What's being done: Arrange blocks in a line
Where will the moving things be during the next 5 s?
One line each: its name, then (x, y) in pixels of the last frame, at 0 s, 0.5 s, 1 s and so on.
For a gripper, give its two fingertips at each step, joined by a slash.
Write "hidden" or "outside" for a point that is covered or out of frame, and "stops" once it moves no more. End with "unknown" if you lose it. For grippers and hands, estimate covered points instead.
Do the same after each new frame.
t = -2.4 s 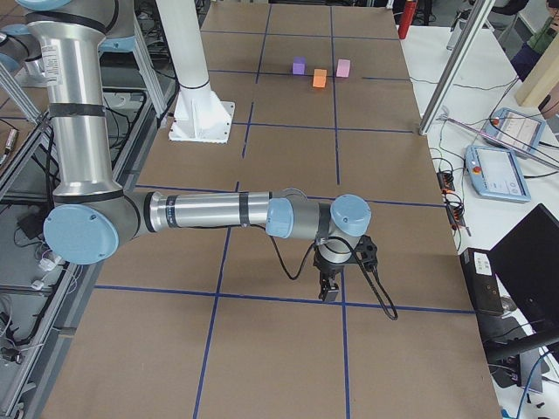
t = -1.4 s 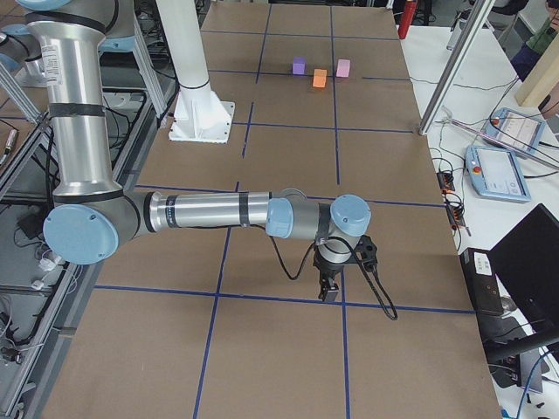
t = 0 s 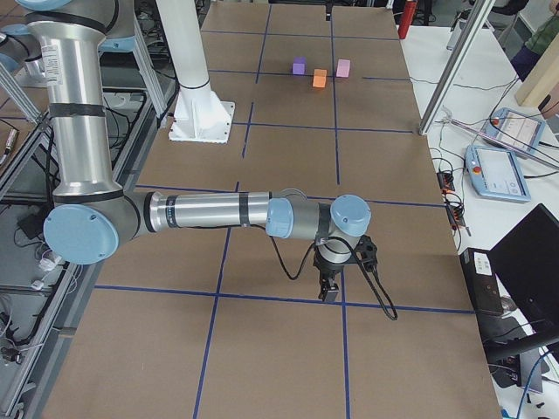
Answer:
orange block: (320, 79) (320, 79) (320, 79) (320, 79) (320, 79) (320, 79) (320, 79) (320, 79) (322, 74) (322, 64) (322, 53)
robot's left gripper: (325, 17)/(323, 24) (326, 40)/(323, 48) (320, 59)/(317, 67) (319, 66)/(319, 74) (315, 71)/(315, 80) (314, 75)/(314, 83) (314, 76)/(314, 85) (315, 78)/(314, 85) (315, 78)/(315, 84) (321, 61)/(321, 66) (316, 53)/(315, 58)

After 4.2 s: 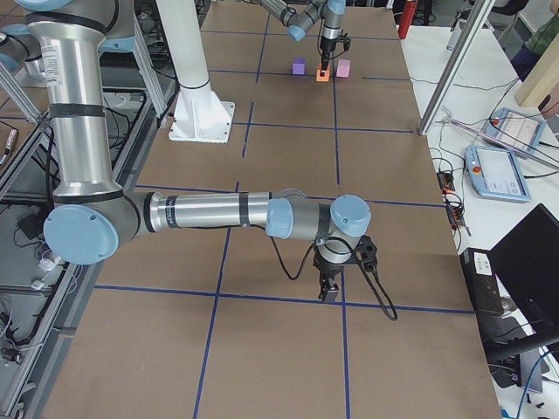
orange block: (323, 72) (322, 58) (322, 54) (323, 56) (324, 58) (323, 61) (322, 64) stops
robot's left gripper: (318, 72)/(318, 77) (318, 56)/(318, 61) (315, 52)/(314, 57) (315, 55)/(315, 60) (318, 60)/(318, 65) (318, 62)/(318, 68) (317, 65)/(317, 71) (316, 67)/(315, 72) (316, 65)/(315, 72) (317, 63)/(316, 71) (319, 54)/(318, 61)

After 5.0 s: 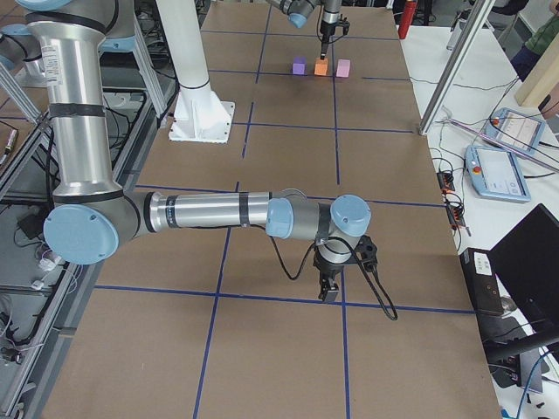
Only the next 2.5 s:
robot's left gripper: (319, 53)/(318, 61) (328, 33)/(328, 41) (333, 10)/(331, 19) outside/(323, 7) outside outside

